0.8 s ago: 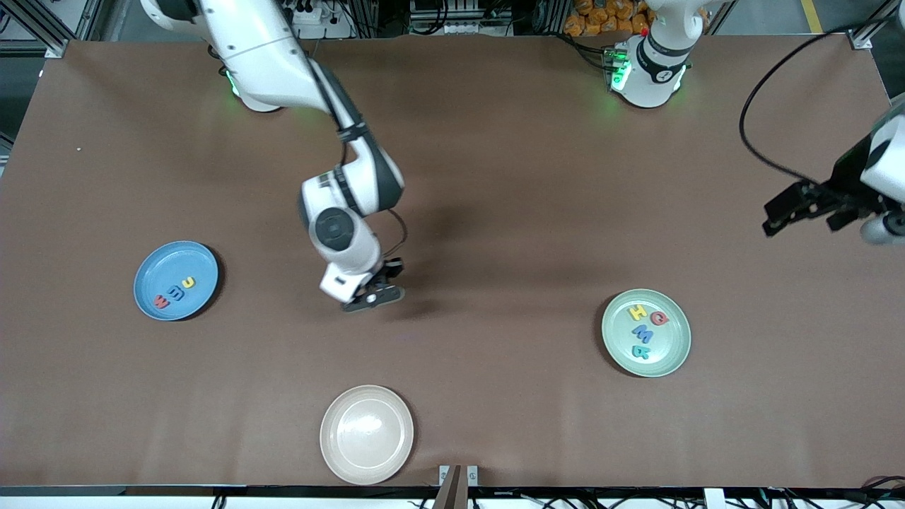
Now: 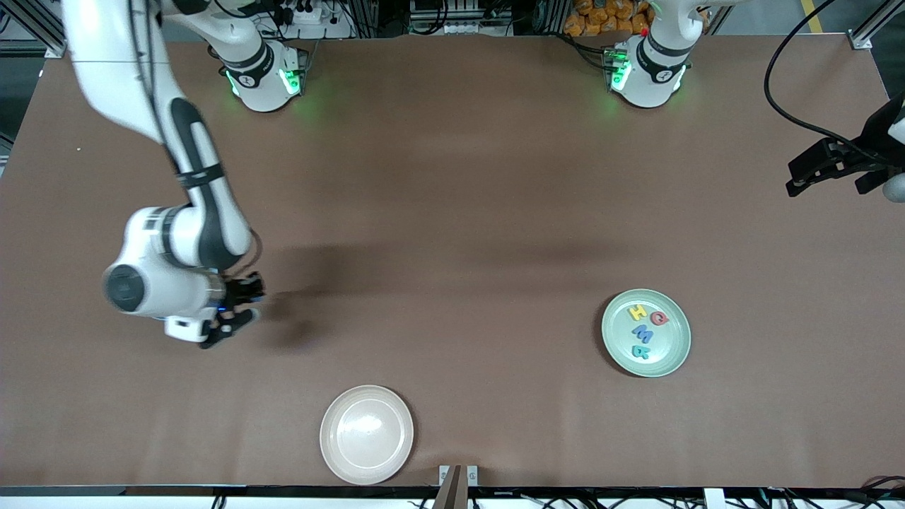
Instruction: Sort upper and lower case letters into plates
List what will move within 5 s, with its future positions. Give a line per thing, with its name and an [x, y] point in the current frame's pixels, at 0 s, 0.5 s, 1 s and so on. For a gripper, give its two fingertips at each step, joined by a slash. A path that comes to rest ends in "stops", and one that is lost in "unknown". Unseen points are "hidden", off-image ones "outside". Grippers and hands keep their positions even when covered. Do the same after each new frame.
robot's left gripper: [791, 192]/[854, 189] [773, 190]/[837, 189] [763, 188]/[827, 188] [766, 188]/[830, 187] [783, 183]/[848, 181] stops
robot's right gripper: [249, 297]/[258, 291] [185, 289]/[194, 282] [171, 291]/[194, 272] [173, 281]/[207, 265] [175, 257]/[214, 243] [149, 242]/[194, 228] [97, 213]/[150, 204] [42, 195]/[101, 189] [26, 184]/[87, 181] [21, 183]/[83, 181] [18, 183]/[81, 181]

